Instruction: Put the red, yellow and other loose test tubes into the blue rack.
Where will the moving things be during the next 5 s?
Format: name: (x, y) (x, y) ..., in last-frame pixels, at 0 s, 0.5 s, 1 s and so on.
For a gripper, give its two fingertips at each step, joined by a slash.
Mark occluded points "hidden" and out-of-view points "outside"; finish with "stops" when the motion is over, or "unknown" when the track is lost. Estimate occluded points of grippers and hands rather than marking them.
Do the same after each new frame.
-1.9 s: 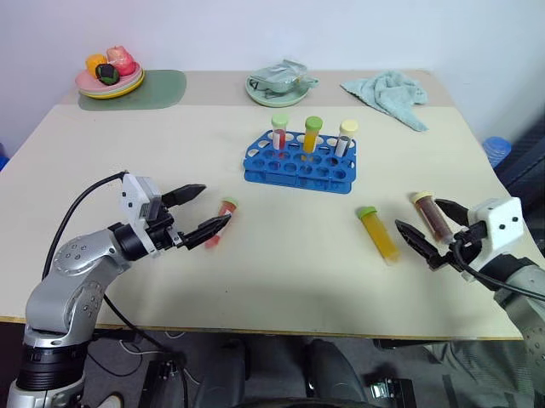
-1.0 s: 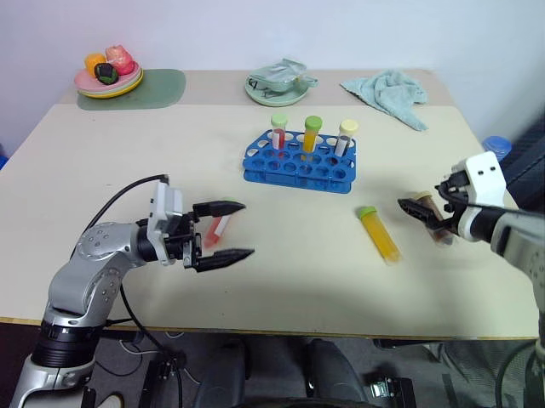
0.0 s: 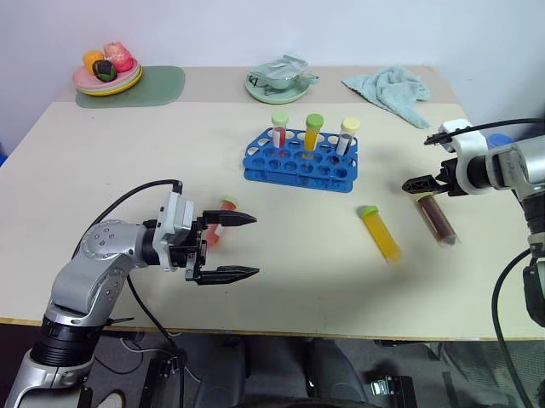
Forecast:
brown test tube with cream cap: (435, 218) (435, 218) (435, 218) (435, 218) (444, 218) (420, 199) (366, 131) (343, 116) (340, 136) (339, 147) (334, 157)
yellow test tube with green cap: (381, 234) (381, 234) (381, 234) (381, 234) (381, 234) (376, 232) (375, 231) (373, 231) (368, 231) (362, 233) (358, 234)
blue test tube rack: (301, 161) (301, 160) (300, 160) (301, 160) (302, 160) (295, 159) (294, 159) stops
left gripper: (257, 220)/(260, 269) (257, 221)/(260, 271) (256, 225)/(261, 275) (252, 225)/(259, 275) (251, 224)/(258, 274) (254, 224)/(259, 275) (250, 215)/(261, 260) (235, 199)/(254, 235) (220, 187)/(246, 217) (214, 183)/(241, 212) (212, 181)/(240, 210)
right gripper: (402, 187)/(418, 185) (410, 197)/(426, 192) (408, 206)/(427, 198) (407, 208)/(430, 200) (417, 207)/(433, 198) (394, 188)/(410, 179) (350, 109)/(374, 103) (335, 91)/(361, 90) (335, 115)/(360, 117) (334, 128)/(359, 130) (326, 135)/(358, 130)

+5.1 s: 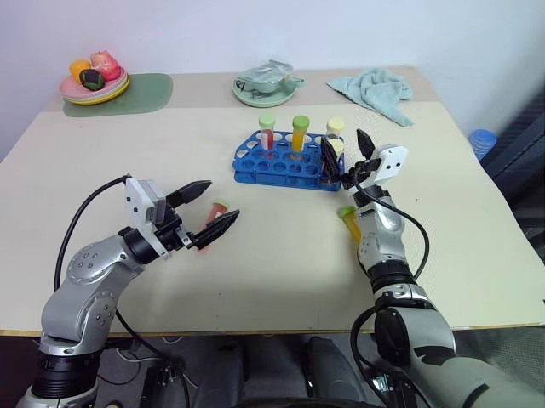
yellow test tube with green cap: (357, 235) (375, 229) (398, 224) (403, 224) (404, 224) (402, 224) (390, 223) (318, 150) (304, 145) (291, 141) (292, 142)
left gripper: (212, 181)/(240, 210) (227, 187)/(251, 218) (242, 193)/(261, 227) (238, 202)/(259, 235) (237, 205)/(259, 238) (238, 206)/(261, 239) (237, 205)/(260, 237) (232, 203)/(256, 235) (213, 203)/(240, 231) (194, 202)/(225, 228) (189, 203)/(221, 228)
right gripper: (323, 137)/(358, 129) (350, 127)/(389, 111) (361, 191)/(389, 183) (374, 210)/(401, 199) (380, 221)/(405, 207) (378, 213)/(398, 204) (366, 214)/(382, 203) (304, 130)/(328, 125) (294, 125)/(317, 124) (285, 120)/(307, 123) (287, 120)/(309, 126)

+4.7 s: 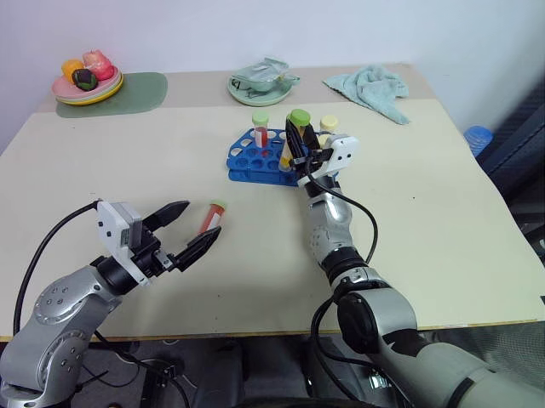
brown test tube with cream cap: (326, 157) (326, 157) (328, 157) (331, 157) (336, 156) (337, 157) (342, 158) (344, 158) (348, 157) (352, 156) (353, 157)
yellow test tube with green cap: (292, 141) (293, 143) (294, 146) (298, 150) (301, 155) (301, 158) (306, 160) (310, 159) (312, 159) (316, 158) (317, 158)
red test tube with green cap: (209, 225) (209, 225) (209, 225) (210, 226) (210, 226) (210, 226) (213, 225) (211, 223) (199, 219) (189, 216) (190, 216)
blue test tube rack: (284, 158) (284, 158) (285, 158) (287, 159) (290, 159) (293, 160) (297, 161) (299, 160) (302, 159) stops
left gripper: (190, 202)/(221, 227) (188, 203)/(220, 229) (184, 203)/(218, 230) (177, 202)/(212, 229) (171, 201)/(208, 228) (179, 198)/(211, 219) (185, 198)/(217, 213) (195, 201)/(220, 211) (198, 200)/(216, 210) (188, 198)/(208, 211) (184, 200)/(201, 210)
right gripper: (286, 119)/(308, 124) (288, 121)/(309, 127) (290, 125)/(311, 130) (292, 132)/(313, 135) (290, 142)/(318, 139) (275, 147)/(309, 131) (281, 184)/(308, 157) (313, 227)/(329, 190) (337, 244)/(347, 204) stops

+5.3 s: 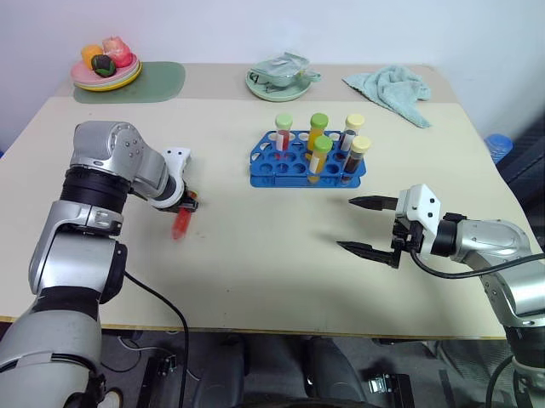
red test tube with green cap: (184, 215) (207, 200) (255, 112) (278, 132) (290, 145) (291, 146) (289, 147) (283, 147) (285, 150) (285, 157) (284, 164)
left gripper: (182, 201)/(195, 207) (200, 186)/(216, 196) (243, 104)/(266, 105) (268, 123)/(291, 126) (282, 135)/(304, 139) (284, 137)/(306, 141) (282, 138)/(303, 142) (275, 138)/(295, 142) (277, 141)/(299, 147) (273, 147)/(299, 161) (269, 153)/(300, 175)
right gripper: (336, 242)/(348, 201) (338, 238)/(350, 197) (345, 207)/(372, 178) (352, 209)/(383, 181) (356, 209)/(390, 182) (357, 206)/(391, 179) (357, 204)/(391, 176) (356, 202)/(390, 175) (355, 204)/(389, 176) (353, 207)/(386, 180) (351, 210)/(383, 184)

